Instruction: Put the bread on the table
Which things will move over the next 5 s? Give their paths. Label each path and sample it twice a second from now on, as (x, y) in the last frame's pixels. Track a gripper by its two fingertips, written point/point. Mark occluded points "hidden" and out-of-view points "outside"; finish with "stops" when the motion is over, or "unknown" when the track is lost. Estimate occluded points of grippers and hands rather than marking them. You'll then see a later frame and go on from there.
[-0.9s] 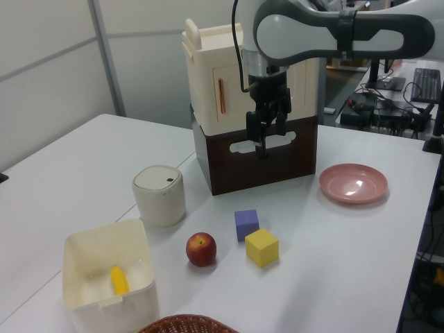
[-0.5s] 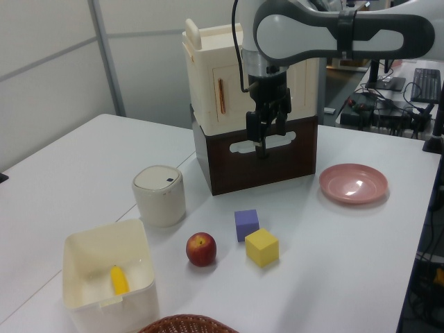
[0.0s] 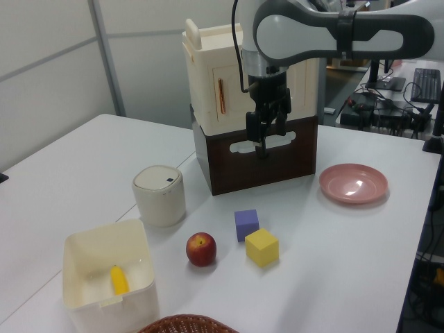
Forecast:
bread loaf: hidden hidden hidden hidden hidden hidden hidden hidden hidden (204, 281) (209, 300)
gripper: (281, 136)/(262, 154) (279, 138)/(261, 157) (256, 165)/(239, 186) (216, 224)/(190, 249) (194, 305)/outside outside outside outside (170, 313)/(165, 318) (216, 230)/(202, 243) (234, 189)/(210, 208)

